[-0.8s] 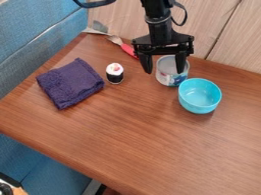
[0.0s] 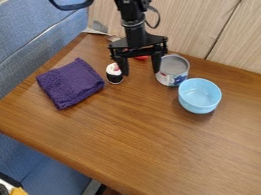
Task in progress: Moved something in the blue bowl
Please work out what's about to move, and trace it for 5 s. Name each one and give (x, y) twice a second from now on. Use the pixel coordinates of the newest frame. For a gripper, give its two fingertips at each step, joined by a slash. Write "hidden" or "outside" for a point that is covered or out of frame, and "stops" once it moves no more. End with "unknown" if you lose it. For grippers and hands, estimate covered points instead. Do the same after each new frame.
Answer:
toy sushi roll: (115, 73) (115, 73) (118, 74) (121, 74) (125, 74) (174, 62) (199, 73) (201, 91) (199, 95) stops
black robot gripper: (126, 75)/(156, 73) (110, 70)/(139, 66) (108, 76)/(132, 72) (111, 79)/(131, 76) (115, 79)/(135, 75) (163, 67)/(187, 64) (186, 77)/(211, 78) (188, 93)/(213, 96) (185, 96)/(212, 101) (183, 94)/(215, 99) (184, 85)/(219, 89)

